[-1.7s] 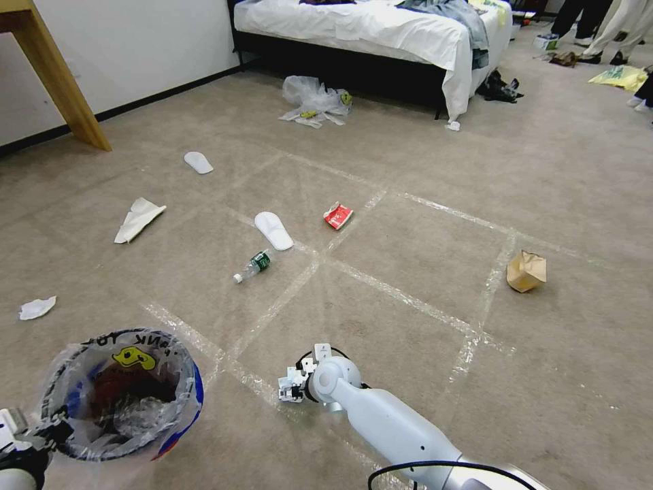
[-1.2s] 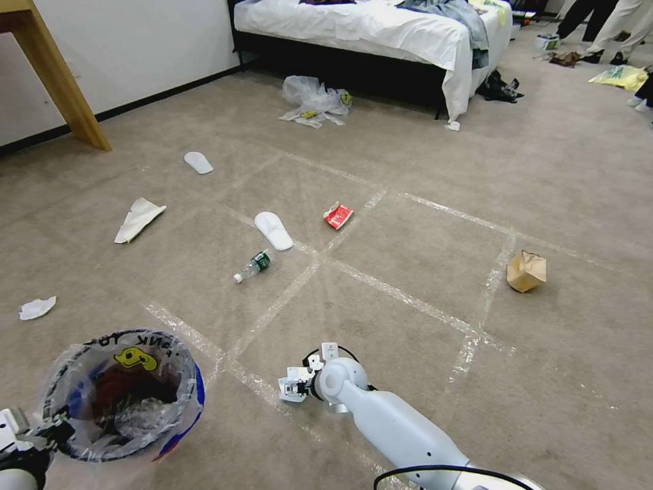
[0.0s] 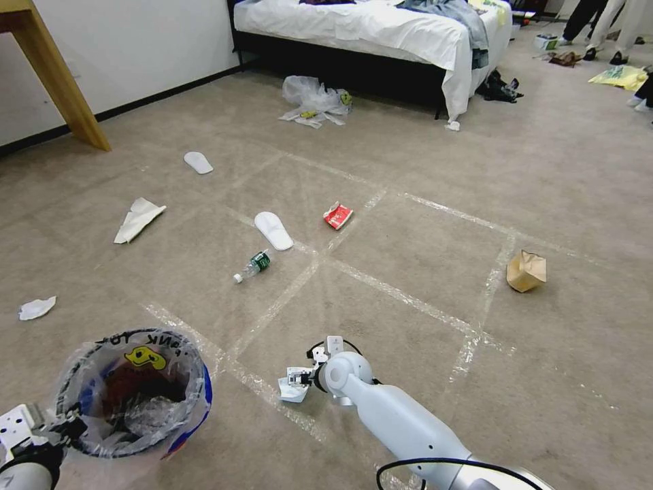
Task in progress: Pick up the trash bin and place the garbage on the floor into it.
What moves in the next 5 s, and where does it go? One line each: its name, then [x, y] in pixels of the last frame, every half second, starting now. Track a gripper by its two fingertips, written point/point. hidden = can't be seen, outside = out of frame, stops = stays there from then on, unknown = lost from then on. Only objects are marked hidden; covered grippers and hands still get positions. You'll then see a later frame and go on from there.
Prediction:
trash bin with plastic liner: [134, 394] [135, 392] [136, 389] [138, 390] [146, 389] [156, 381] [166, 372] [172, 366] stops
light blue face mask: [295, 385] [293, 385] [292, 386] [294, 386] [305, 362] [245, 318] [165, 271] [132, 304] [147, 346] [169, 355] [176, 359]
robot's left gripper: [77, 406]/[78, 406] [77, 404]/[78, 404] [79, 401]/[80, 401] [83, 401]/[84, 401] [88, 400]/[89, 400] [104, 387]/[105, 386] [117, 376]/[118, 376] [121, 372]/[122, 372] stops
robot's right gripper: [323, 378]/[291, 377] [315, 380]/[288, 381] [304, 380]/[290, 380] [302, 382]/[302, 382] [308, 367]/[308, 367] [319, 279]/[319, 279] [224, 222]/[224, 222] [133, 316]/[132, 316] [161, 336]/[161, 336] [183, 346]/[183, 346] [191, 344]/[191, 344]

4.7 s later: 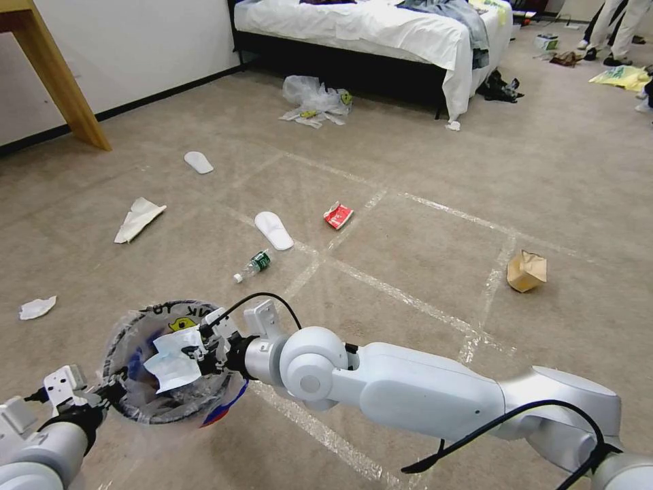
trash bin with plastic liner: [175, 364] [176, 366] [177, 367] [178, 368] [179, 369] [180, 371] [182, 375] [182, 377] [185, 379] [187, 377] [188, 375]
light blue face mask: [177, 358] [176, 360] [176, 362] [175, 364] [177, 360] [184, 363] [193, 367] [196, 374] [198, 370] [199, 366] [200, 362]
robot's left gripper: [124, 370]/[125, 370] [126, 371]/[127, 371] [126, 372]/[126, 371] [125, 374]/[126, 374] [128, 375]/[128, 375] [129, 376]/[130, 376] [130, 377]/[131, 377] [131, 380]/[131, 379] [134, 380]/[135, 380] [136, 379]/[136, 379] [139, 377]/[139, 377]
robot's right gripper: [187, 347]/[187, 348] [193, 342]/[193, 343] [202, 338]/[189, 346] [212, 330]/[176, 352] [218, 319]/[173, 345] [227, 325]/[182, 348] [236, 337]/[190, 356] [238, 340]/[192, 360] [241, 338]/[196, 359] [240, 328]/[195, 349] [243, 325]/[197, 347]

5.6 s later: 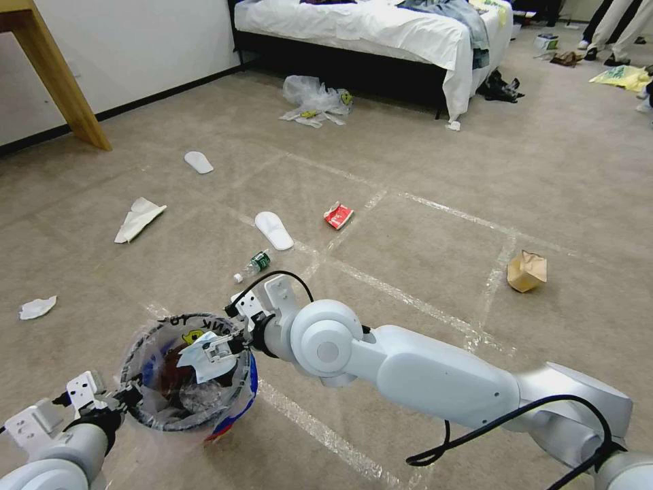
light blue face mask: [207, 356] [210, 360] [214, 369] [221, 371] [217, 363] [213, 354] [214, 377] [217, 375] [218, 382] stops
robot's right gripper: [250, 320]/[206, 344] [251, 325]/[208, 351] [256, 333]/[216, 358] [267, 336]/[229, 360] [256, 336]/[215, 360] [257, 326]/[214, 345] [255, 348]/[212, 364] [257, 345]/[213, 362] [274, 346]/[233, 364] [265, 333]/[222, 352] [247, 263]/[201, 276]

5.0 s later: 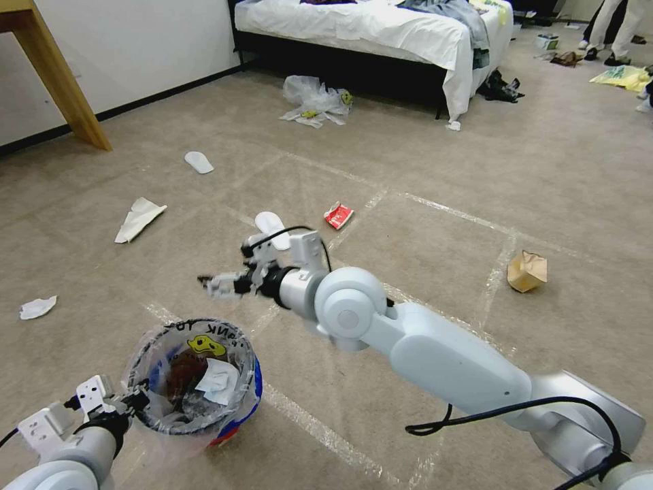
trash bin with plastic liner: [194, 379] [180, 374] [158, 371] [164, 370] [163, 370] [162, 372] [161, 374] [161, 374] [163, 370] [164, 368] [158, 369]
light blue face mask: [217, 381] [205, 376] [185, 373] [191, 372] [189, 372] [189, 374] [188, 376] [187, 375] [190, 371] [192, 369] [185, 370]
plastic water bottle with green label: [254, 266] [254, 266] [254, 266] [254, 266] [257, 266] [267, 264] [277, 262] [279, 262] [279, 262] [279, 266] [279, 285]
robot's left gripper: [146, 382]/[146, 382] [132, 378]/[133, 377] [105, 376]/[106, 375] [111, 375]/[112, 375] [111, 376]/[111, 376] [109, 378]/[110, 378] [108, 381]/[109, 381] [107, 380]/[108, 379] [112, 373]/[112, 373] [111, 373]/[112, 372] [101, 375]/[102, 375]
robot's right gripper: [247, 263]/[201, 276] [358, 150]/[317, 153] [505, 173]/[454, 174] [517, 234]/[467, 231] [513, 241]/[464, 236] [508, 243]/[460, 238] [505, 243]/[458, 239] [508, 243]/[459, 240] [535, 247]/[481, 244] [539, 249]/[483, 246] [527, 252]/[473, 250]

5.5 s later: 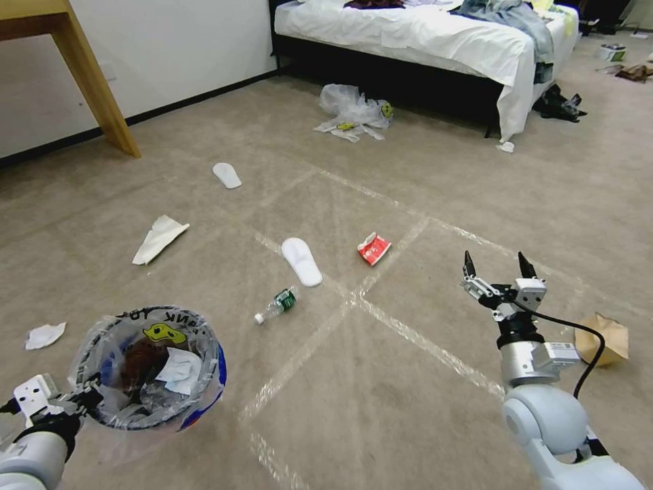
trash bin with plastic liner: [151, 370] [149, 370] [149, 370] [148, 371] [146, 371] [145, 371] [144, 371] [142, 371] stops
plastic water bottle with green label: [279, 304] [278, 322] [282, 325] [292, 323] [301, 322] [306, 326] [307, 332] [306, 339] [305, 345] [306, 360] [306, 372]
robot's left gripper: [96, 376]/[97, 376] [95, 375]/[96, 375] [95, 377]/[95, 376] [94, 378]/[95, 378] [94, 380]/[94, 379] [91, 378]/[92, 378] [90, 378]/[91, 377] [89, 378]/[90, 378] [87, 379]/[88, 378] stops
robot's right gripper: [521, 255]/[468, 253] [514, 256]/[463, 255] [515, 256]/[463, 254] [514, 256]/[463, 254] [515, 258]/[464, 256] [516, 258]/[464, 256] [513, 257]/[462, 255] [507, 258]/[457, 257] [501, 257]/[452, 257] [499, 256]/[450, 256] [496, 252]/[446, 253]

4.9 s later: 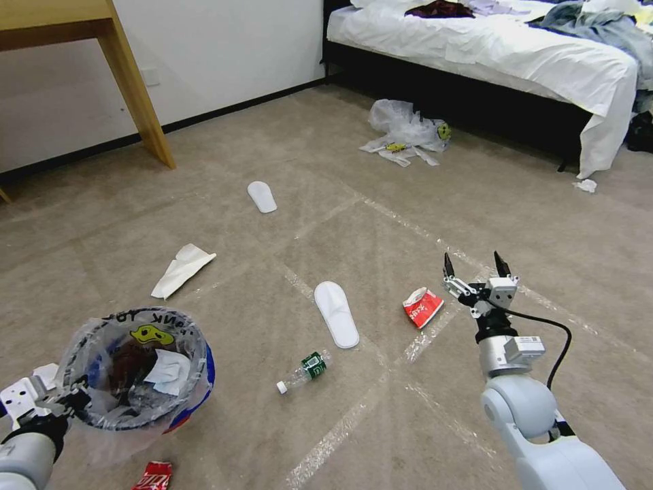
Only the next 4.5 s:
trash bin with plastic liner: [138, 372] [136, 372] [143, 375] [142, 377] [142, 380] stops
light blue face mask: [167, 372] [165, 373] [171, 376] [171, 379] [170, 383] [170, 386] [169, 387] [170, 386] stops
robot's left gripper: [84, 379]/[85, 378] [82, 380]/[82, 379] [90, 383]/[90, 382] [84, 386]/[84, 386] [88, 389]/[89, 389] [88, 393]/[89, 393] [87, 395]/[88, 394] [89, 394]/[89, 393] stops
robot's right gripper: [497, 254]/[448, 254] [486, 239]/[437, 243] [375, 228]/[338, 245] [311, 293]/[296, 331] [301, 321]/[319, 359] [310, 347]/[327, 384] [296, 360]/[314, 393] [298, 364]/[313, 392] [302, 370]/[313, 391] [302, 373]/[308, 385]

